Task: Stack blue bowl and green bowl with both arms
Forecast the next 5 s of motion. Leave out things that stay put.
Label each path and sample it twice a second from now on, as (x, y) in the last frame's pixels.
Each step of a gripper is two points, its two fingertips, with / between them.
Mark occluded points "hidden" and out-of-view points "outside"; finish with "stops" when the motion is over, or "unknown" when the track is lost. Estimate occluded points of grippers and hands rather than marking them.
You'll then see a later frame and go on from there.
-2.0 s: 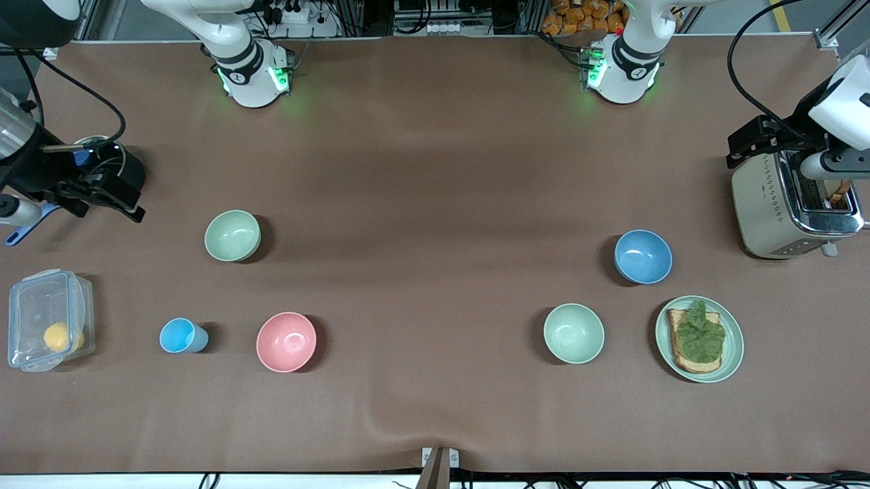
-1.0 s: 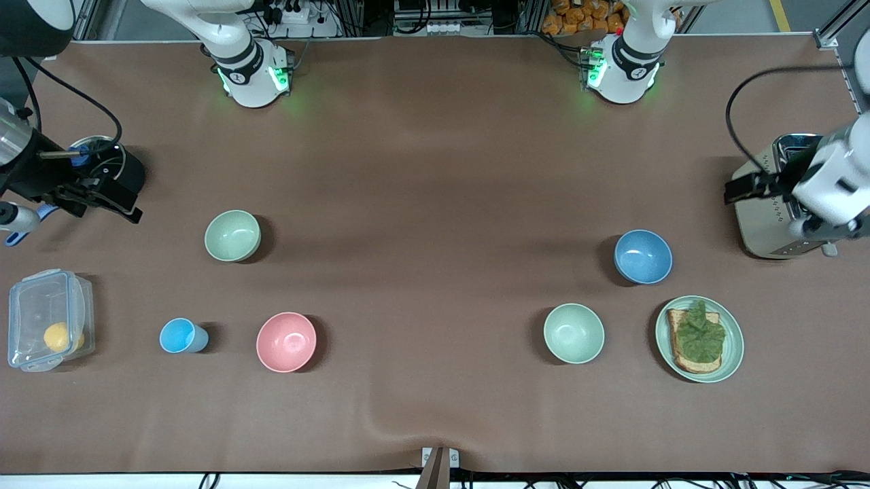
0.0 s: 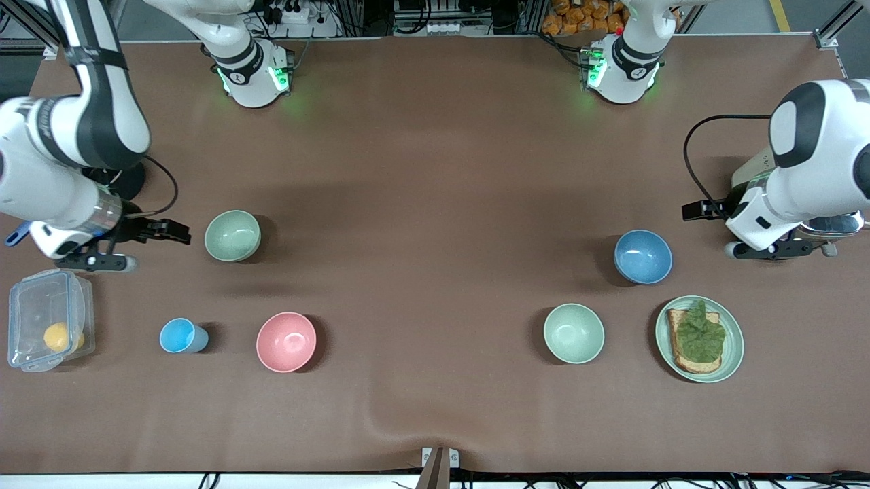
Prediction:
green bowl: (232, 236) (232, 236) (232, 236) (235, 235) (243, 234) (284, 230) (349, 226) (409, 229) (439, 239) stops
blue bowl: (643, 257) (643, 257) (643, 257) (643, 257) (643, 257) (643, 257) (643, 257) (642, 259) (641, 263) (634, 265) (607, 261)
robot's left gripper: (686, 217)/(729, 214) (671, 219)/(711, 217) (664, 222)/(702, 219) (659, 239)/(696, 235) (666, 254)/(702, 249) (662, 260)/(692, 256) (657, 259)/(681, 256) (663, 258)/(667, 257) (666, 262)/(668, 262) (660, 263)/(662, 263) (632, 259)/(633, 258)
robot's right gripper: (147, 239)/(188, 240) (177, 245)/(214, 243) (191, 244)/(222, 241) (209, 244)/(225, 242) (218, 239)/(220, 239) (260, 230)/(262, 230) (333, 215)/(335, 215) (389, 216)/(390, 217) (422, 227)/(424, 228) (422, 230)/(424, 231) (413, 227)/(428, 238)

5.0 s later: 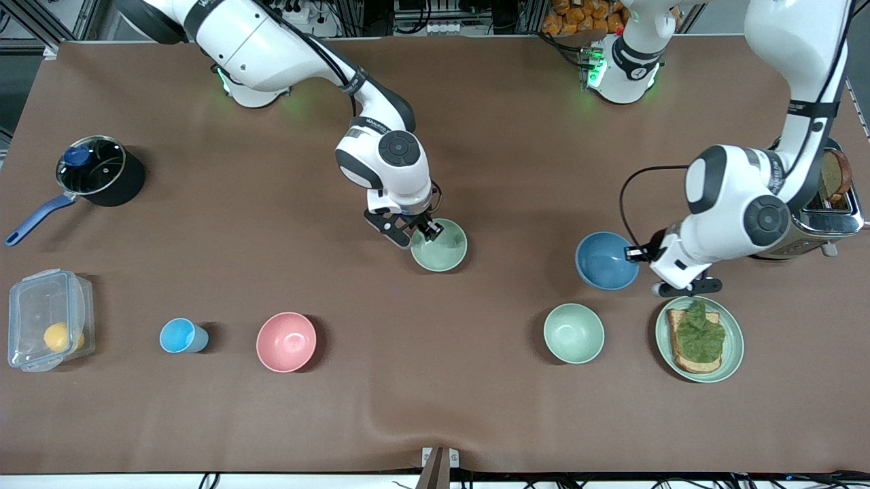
blue bowl: (606, 261) (553, 253) (480, 240) (438, 239) stops
robot's left gripper: (631, 258)/(633, 258) (576, 249)/(578, 248) (502, 231)/(504, 231) (462, 228)/(463, 228) (462, 231)/(464, 230) (463, 229)/(465, 229) (458, 230)/(460, 229) (457, 230)/(458, 230) (449, 237)/(466, 228) (463, 245)/(498, 227) (540, 240)/(576, 216)
robot's right gripper: (413, 227)/(428, 238) (393, 221)/(419, 246) (369, 225)/(392, 255) (373, 238)/(389, 268) (387, 243)/(396, 276) (391, 245)/(400, 278) (391, 245)/(399, 278) (392, 246)/(400, 278) (392, 246)/(400, 279) (379, 239)/(388, 272) (332, 219)/(348, 256)

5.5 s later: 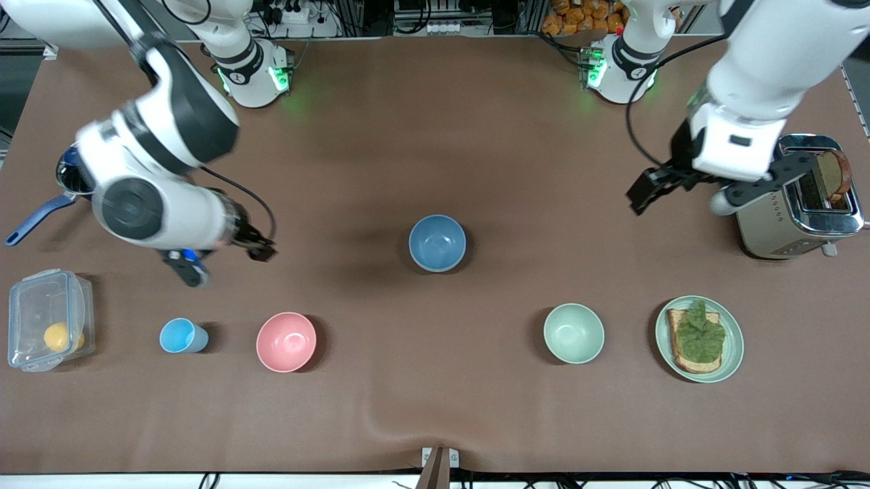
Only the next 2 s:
robot's left gripper: (638, 211)/(683, 188) (683, 199)/(735, 182) (700, 183)/(758, 179) (711, 168)/(767, 167) (724, 168)/(781, 167)
robot's right gripper: (236, 209)/(266, 243) (120, 215)/(167, 236) (41, 217)/(93, 229) (47, 212)/(101, 223) (39, 199)/(93, 210)

